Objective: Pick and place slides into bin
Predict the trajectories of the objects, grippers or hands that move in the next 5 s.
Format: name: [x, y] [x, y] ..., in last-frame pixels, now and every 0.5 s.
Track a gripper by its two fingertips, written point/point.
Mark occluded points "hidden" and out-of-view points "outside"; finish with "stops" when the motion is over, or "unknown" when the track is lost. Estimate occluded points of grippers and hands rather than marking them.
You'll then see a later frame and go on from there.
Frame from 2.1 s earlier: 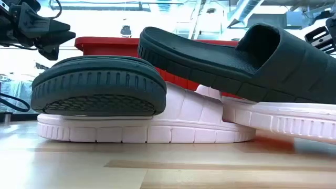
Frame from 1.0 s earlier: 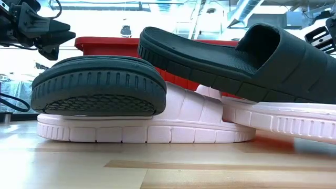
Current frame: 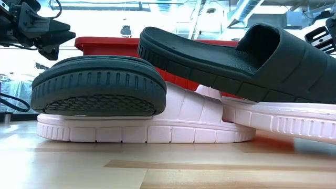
robot's left gripper: [75, 35]/[70, 29] [75, 35]/[70, 29] [75, 35]/[70, 29] [76, 37]/[72, 30] [74, 30]/[68, 23] outside outside outside outside [84, 15]/outside [91, 59]/[19, 52]

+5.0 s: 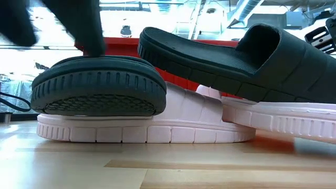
black slide sandal: [99, 86] [101, 90] [99, 104] [78, 84] [50, 54] [45, 35] [102, 8] hidden hidden [143, 2] [143, 24]
robot's left gripper: [91, 59]/[19, 52] [95, 104]/[53, 124] [44, 141]/[39, 143] [20, 78]/[20, 78] outside outside outside outside outside outside outside

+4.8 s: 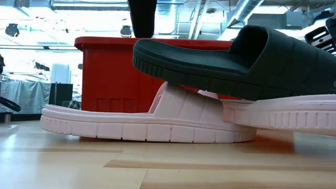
black slide sandal: [142, 11] [143, 37] hidden hidden hidden hidden hidden hidden hidden hidden hidden
robot's left gripper: outside [140, 20]/[140, 20] [136, 49]/[136, 49] [132, 56]/[132, 56] [129, 58]/[129, 58] [129, 58]/[129, 58] [129, 58]/[128, 58] [128, 58]/[128, 59] [127, 59]/[127, 59] [128, 59]/[127, 59] [130, 51]/[129, 52]

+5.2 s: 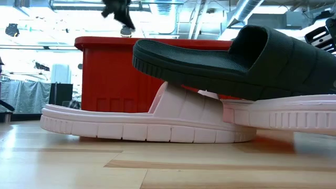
robot's left gripper: [136, 27]/[136, 27] outside outside outside outside outside outside outside outside [148, 3]/outside [150, 11]/outside

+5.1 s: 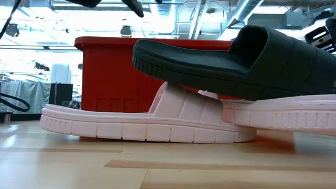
black slide sandal: [244, 67] [244, 67] [243, 68] [243, 69] [243, 68] [244, 67] [246, 70] [248, 73] [259, 52] [273, 18] hidden
pink slide sandal: [276, 112] [276, 112] [276, 112] [276, 112] [276, 112] [276, 112] [276, 117] [277, 122] [278, 115] [278, 103] [278, 106]
robot's left gripper: [143, 16]/[157, 4] [141, 34]/[166, 13] [138, 61]/[165, 46] [138, 62]/[164, 47] [134, 67]/[159, 55] [145, 64]/[170, 50] [143, 64]/[168, 50] [150, 80]/[159, 76] [166, 55]/[170, 53] outside outside

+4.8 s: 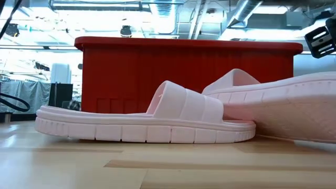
black slide sandal: hidden hidden hidden [147, 2] [151, 41] hidden hidden hidden hidden hidden hidden
robot's left gripper: outside outside outside outside [138, 30]/[138, 30] [142, 46]/[142, 46] [141, 51]/[141, 51] [145, 63]/[145, 63] [147, 63]/[146, 63] [149, 72]/[149, 72] [151, 75]/[150, 76]

